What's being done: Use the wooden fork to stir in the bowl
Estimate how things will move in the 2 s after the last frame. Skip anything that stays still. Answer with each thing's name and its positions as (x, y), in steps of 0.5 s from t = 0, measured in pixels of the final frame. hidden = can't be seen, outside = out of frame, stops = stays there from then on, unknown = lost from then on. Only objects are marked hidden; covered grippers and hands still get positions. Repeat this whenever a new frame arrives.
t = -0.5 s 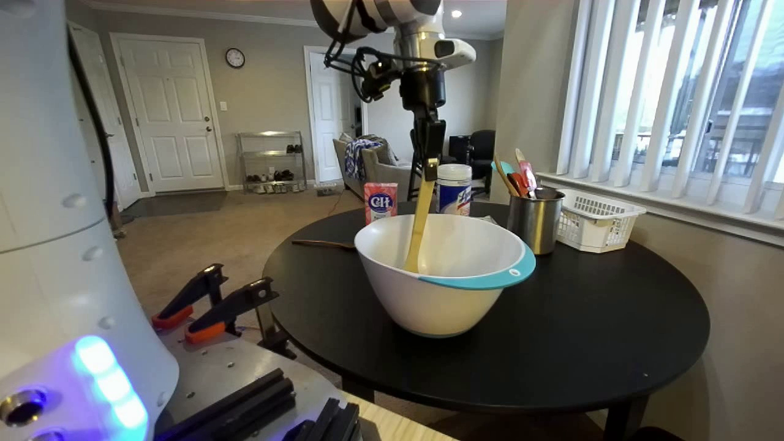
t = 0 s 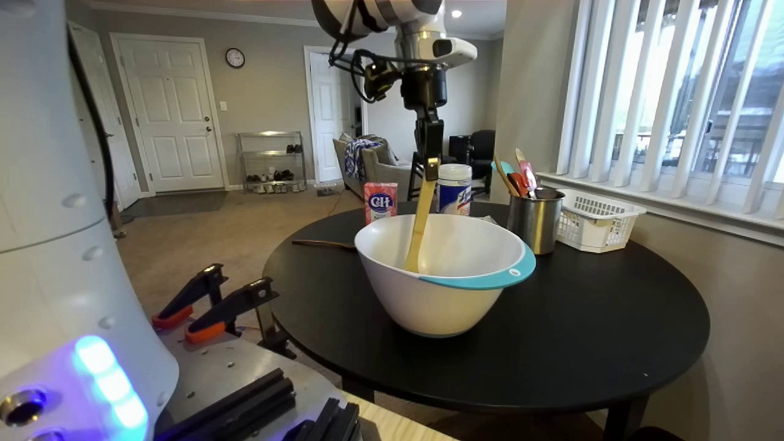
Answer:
wooden fork: (418, 233) (419, 232) (420, 232) (434, 242) (457, 258)

